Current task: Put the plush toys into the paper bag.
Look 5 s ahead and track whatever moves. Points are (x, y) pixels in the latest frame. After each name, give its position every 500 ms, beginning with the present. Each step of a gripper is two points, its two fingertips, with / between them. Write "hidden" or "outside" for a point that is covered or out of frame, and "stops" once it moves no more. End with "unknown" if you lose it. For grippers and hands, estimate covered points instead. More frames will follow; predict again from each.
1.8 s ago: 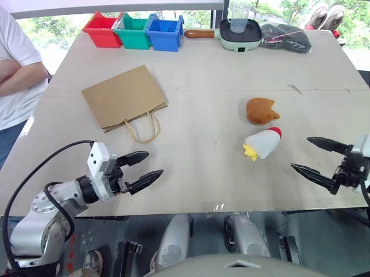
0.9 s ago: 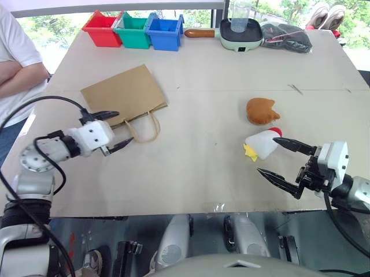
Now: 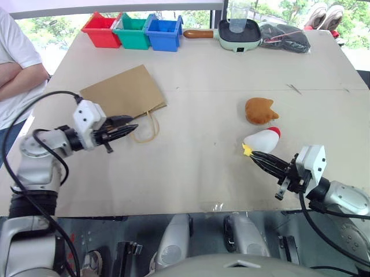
brown paper bag: (123, 98) (123, 98) (124, 98) (124, 98) (132, 105) (166, 126) (168, 126) (164, 122) (164, 120) (167, 120) (170, 120)
white chicken plush toy: (262, 143) (262, 143) (262, 143) (262, 143) (260, 143) (259, 143) (256, 142) (252, 142) (254, 142) (260, 142) (260, 143)
brown plush toy: (261, 111) (261, 111) (261, 111) (261, 111) (260, 111) (258, 110) (256, 110) (251, 110) (254, 110) (257, 110) (258, 110)
left gripper: (134, 118)/(139, 125) (131, 117)/(136, 131) (127, 116)/(134, 137) (135, 117)/(140, 135) (166, 114)/(167, 117) (211, 99)/(212, 101) (202, 78)/(204, 80) (169, 57)/(171, 59) (165, 64)/(167, 65) (175, 76)/(177, 77) (181, 76)/(182, 78)
right gripper: (251, 152)/(250, 155) (255, 146)/(246, 159) (258, 139)/(243, 162) (261, 135)/(241, 163) (259, 136)/(243, 156) (209, 131)/(207, 134) (173, 136)/(172, 138) (170, 134)/(168, 137) (192, 117)/(180, 133) (242, 122)/(227, 142) (265, 138)/(258, 147)

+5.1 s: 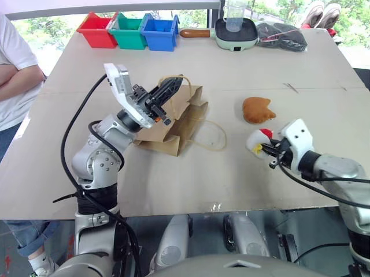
brown paper bag: (170, 120) (179, 125) (182, 125) (181, 123) (181, 122) (178, 121) (170, 119) (167, 118) (172, 123) (174, 120) (182, 106)
white chicken plush toy: (260, 143) (212, 129) (183, 130) (180, 128) (177, 126) (176, 126) (166, 124) (162, 123) (168, 126) (168, 126) hidden
brown plush toy: (258, 110) (257, 110) (258, 110) (255, 110) (253, 111) (207, 122) (185, 127) (182, 128) (189, 136) (184, 129) (178, 98)
left gripper: (182, 76)/(183, 77) (191, 76)/(193, 78) (198, 83)/(199, 85) (187, 75)/(189, 77) (176, 67)/(178, 69) (186, 66)/(188, 68) (183, 72)/(185, 74) (171, 63)/(174, 64) (162, 56)/(164, 57) (154, 50)/(157, 52) (140, 34)/(142, 36)
right gripper: (265, 139)/(260, 145) (217, 124)/(213, 133) (184, 128)/(181, 135) (216, 119)/(213, 125) (248, 110)/(245, 115) (210, 119)/(208, 125) (200, 122)/(192, 140) (223, 140)/(211, 150) (225, 149)/(214, 152) (210, 133)/(208, 135) (212, 75)/(210, 78)

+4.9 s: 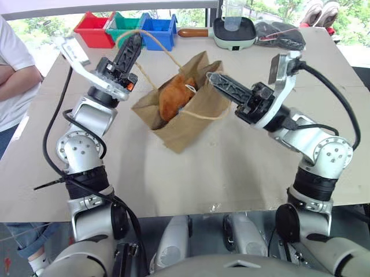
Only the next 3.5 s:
brown paper bag: (182, 105) (183, 110) (183, 110) (183, 110) (186, 106) (190, 101) (203, 105) (214, 115)
brown plush toy: (176, 98) (184, 96) (194, 98) (198, 98) (197, 89) (196, 81) (212, 90) (227, 106)
left gripper: (138, 33)/(141, 35) (146, 41)/(148, 43) (138, 65)/(146, 69) (142, 100)/(151, 109) (158, 103)/(163, 108) (173, 105)/(175, 107) (174, 109)/(177, 116) (166, 114)/(173, 129)
right gripper: (209, 73)/(208, 77) (223, 81)/(221, 83) (243, 93)/(237, 102) (246, 120)/(239, 129) (228, 120)/(222, 129) (210, 121)/(206, 128) (248, 123)/(236, 141) (287, 124)/(269, 150)

